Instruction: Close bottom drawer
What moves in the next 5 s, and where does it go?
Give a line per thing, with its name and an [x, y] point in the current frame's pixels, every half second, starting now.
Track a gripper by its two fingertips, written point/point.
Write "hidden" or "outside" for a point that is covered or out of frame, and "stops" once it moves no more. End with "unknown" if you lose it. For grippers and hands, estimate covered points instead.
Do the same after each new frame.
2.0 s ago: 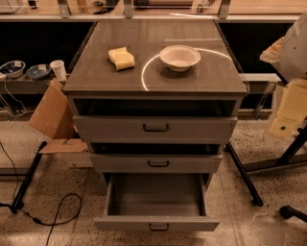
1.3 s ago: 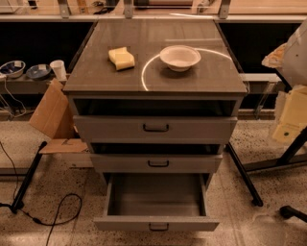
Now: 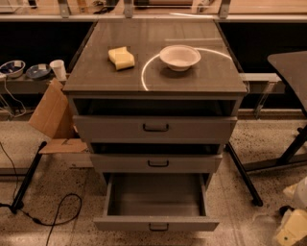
robot gripper with yellow fingers: [282, 244]/[275, 239] [276, 244]/[270, 243] [270, 244]/[264, 244] [240, 244]/[236, 243] [211, 244]/[208, 241] [190, 243]/[188, 239] [186, 241]/[185, 237] [187, 239]/[187, 235] [187, 237]/[187, 234] [192, 232]/[192, 229] [198, 230]/[199, 227]

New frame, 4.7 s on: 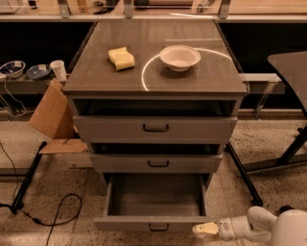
gray drawer with black handle: [157, 204] [157, 204] [157, 204] [157, 203] [157, 202] [157, 201] [157, 200] [157, 198] [157, 195] [157, 192] [157, 189]
robot gripper with yellow fingers: [194, 231]/[194, 228] [201, 230]/[201, 227] [207, 229]/[207, 226] [211, 229]/[212, 226] [215, 229]/[216, 225] [212, 229]/[212, 225] [206, 228]/[207, 223] [201, 226]/[202, 221] [197, 223]/[198, 218] [195, 215]/[195, 210] [195, 209]/[196, 204]

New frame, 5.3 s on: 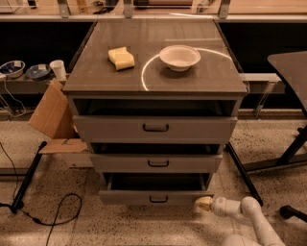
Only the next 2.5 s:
robot gripper with yellow fingers: [195, 204]/[197, 200] [196, 201]/[197, 197] [194, 198]/[196, 194] [193, 196]/[195, 192] [194, 195]/[197, 192] [195, 195]/[198, 192]

